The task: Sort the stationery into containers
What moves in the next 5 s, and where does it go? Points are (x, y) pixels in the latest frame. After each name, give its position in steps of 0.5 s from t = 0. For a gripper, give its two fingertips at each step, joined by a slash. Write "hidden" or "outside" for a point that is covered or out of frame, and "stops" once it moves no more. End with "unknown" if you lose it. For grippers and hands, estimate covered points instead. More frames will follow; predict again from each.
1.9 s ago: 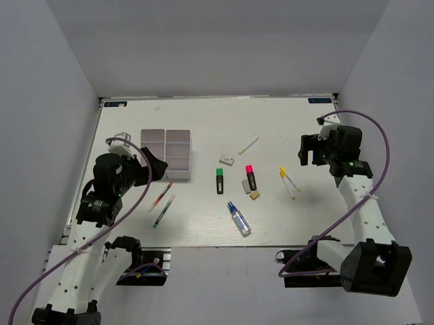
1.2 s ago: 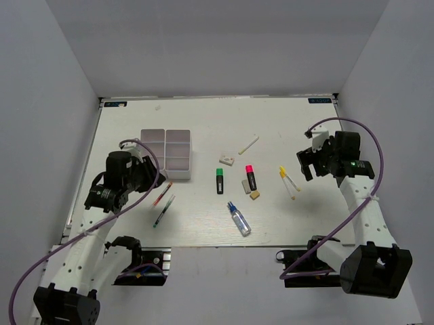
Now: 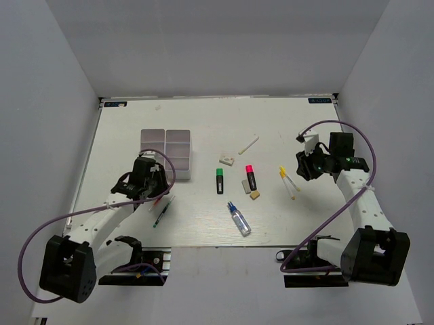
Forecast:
red pen: (161, 197) (161, 197) (161, 197) (161, 197) (165, 197) (170, 198) hidden (168, 132) (157, 125) (148, 120) (147, 122)
green pen: (164, 211) (164, 211) (164, 211) (164, 211) (164, 211) (188, 217) stops
robot's left gripper: (158, 189)/(168, 187) (159, 187)/(170, 186) (158, 192)/(169, 189) (156, 196)/(167, 193) (161, 196)/(168, 195) (168, 198)/(169, 198) (175, 182)/(177, 182) (167, 135)/(169, 134) (151, 123)/(153, 122) (146, 122)/(147, 121) (147, 124)/(148, 123)
robot's right gripper: (297, 172)/(303, 168) (297, 171)/(304, 167) (298, 171)/(304, 166) (299, 171)/(307, 166) (301, 171)/(309, 166) (300, 169)/(308, 164) (292, 179)/(303, 168) (284, 180)/(284, 180) (276, 183)/(277, 182) (276, 185)/(277, 183) (276, 188)/(277, 183)

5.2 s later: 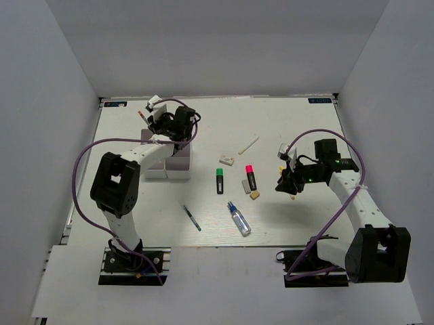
red pen: (147, 123) (148, 131) (149, 140) hidden (151, 142) stops
green pen: (191, 215) (191, 215) (191, 215) (191, 215) (191, 215) (191, 215) (193, 210) (179, 169) (159, 131) (146, 127) (147, 131)
robot's left gripper: (148, 126)/(149, 125) (146, 135)/(154, 128) (144, 130)/(161, 117) (137, 181)/(155, 168) (132, 201)/(150, 189) (128, 207)/(146, 195) (129, 207)/(148, 196) (132, 206)/(151, 195) (135, 204)/(154, 194) (136, 204)/(155, 195) (139, 203)/(158, 193)
robot's right gripper: (275, 188)/(277, 182) (275, 189)/(278, 182) (271, 191)/(275, 178) (223, 200)/(225, 191) (183, 211)/(190, 198) (183, 209)/(189, 200) (186, 210)/(187, 209) (171, 164)/(173, 162) (144, 124)/(144, 122) (138, 124)/(139, 122) (140, 128)/(141, 124)

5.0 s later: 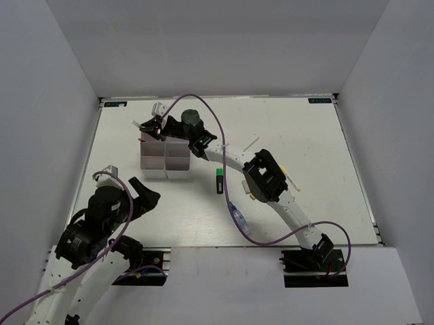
green pen: (146, 131) (153, 138) (155, 141) hidden (155, 141) stops
robot's left gripper: (139, 204)/(158, 194) (146, 195)/(166, 187) (189, 174)/(189, 174) (232, 140)/(246, 142) (244, 140)/(255, 144) (248, 145)/(253, 148) (246, 150)/(247, 150) (238, 159)/(240, 160) (235, 162)/(239, 165) (236, 163)/(238, 164) (234, 151)/(236, 151)
robot's right gripper: (140, 128)/(141, 125) (146, 132)/(148, 125) (224, 69)/(224, 69) (274, 139)/(287, 137) (292, 153)/(300, 152) (294, 159)/(300, 159) (293, 159)/(300, 159) (291, 162)/(298, 162) (290, 163)/(298, 162) (290, 163)/(298, 162) (288, 176)/(289, 175)

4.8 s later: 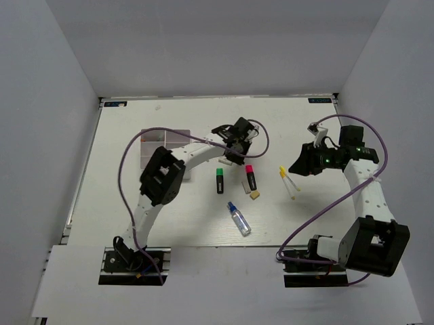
thin pale white pen: hidden hidden hidden (174, 120) (173, 124) (173, 132) hidden hidden hidden hidden hidden
white marker with yellow cap: (290, 179) (290, 179) (290, 179) (290, 179) (290, 179) (290, 179) (290, 179) (290, 179) (290, 179) (291, 178) (281, 156)
robot's left gripper: (238, 162)/(239, 163) (210, 121)/(212, 122) (181, 123)/(183, 123) (175, 126)/(177, 125) (173, 129)/(174, 128) (172, 134)/(177, 131) (171, 137)/(184, 129) (177, 140)/(192, 136) (167, 176)/(185, 172) (162, 190)/(179, 185) (163, 201)/(180, 195)
robot's right gripper: (289, 170)/(294, 168) (283, 181)/(283, 181) (282, 181)/(282, 181) (282, 181)/(283, 180) (282, 181)/(283, 181) (282, 182)/(283, 181) (283, 182)/(286, 178) (295, 180)/(298, 179) (287, 175)/(293, 172) (282, 171)/(287, 169) (276, 162)/(277, 162)

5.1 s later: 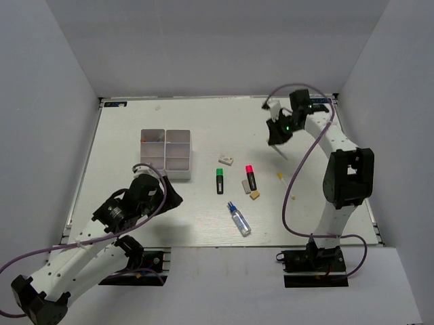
white marker with yellow cap: (277, 149) (207, 123) (172, 127) (171, 133) (177, 142) stops
white marker with orange cap: (286, 186) (286, 186) hidden hidden hidden (286, 186) (286, 186) (287, 186) (277, 172) (220, 126) (177, 122)
robot's left gripper: (165, 205)/(181, 199) (169, 213)/(184, 206) (167, 216)/(182, 208) (166, 218)/(181, 210) (166, 216)/(181, 209) (180, 203)/(188, 201) (184, 202)/(195, 199) (183, 200)/(194, 198) (182, 204)/(192, 201) (179, 214)/(190, 211) (178, 216)/(189, 213)
robot's right gripper: (269, 144)/(269, 143) (196, 116)/(197, 115) (162, 122)/(162, 121) (164, 127)/(164, 124) (173, 118)/(173, 116) (259, 139)/(266, 134) (282, 182)/(293, 175) (281, 180)/(288, 176) (277, 175)/(278, 174) (219, 113)/(219, 112) (170, 116)/(170, 115)

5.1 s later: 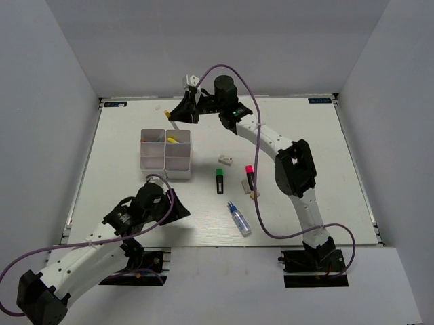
white marker with orange cap: (172, 122) (172, 132) (176, 142) (176, 142) (176, 142) (176, 142) (176, 142) hidden hidden hidden hidden
black highlighter with green cap: (220, 181) (220, 181) (220, 181) (220, 181) (220, 181) (220, 181) (220, 178) (198, 148) (156, 150) (151, 147) (150, 143)
robot's left gripper: (178, 217)/(189, 213) (179, 216)/(190, 212) (184, 207)/(195, 203) (213, 181)/(217, 181) (217, 175)/(231, 175) (213, 175)/(224, 175) (216, 175)/(223, 176) (192, 139)/(199, 137) (147, 140)/(152, 135) (140, 145)/(145, 140) (141, 143)/(145, 139)
robot's right gripper: (168, 117)/(168, 116) (167, 120)/(167, 119) (171, 130)/(171, 124) (225, 90)/(231, 83) (284, 149)/(290, 147) (284, 156)/(291, 154) (281, 161)/(290, 158) (279, 162)/(288, 159) stops

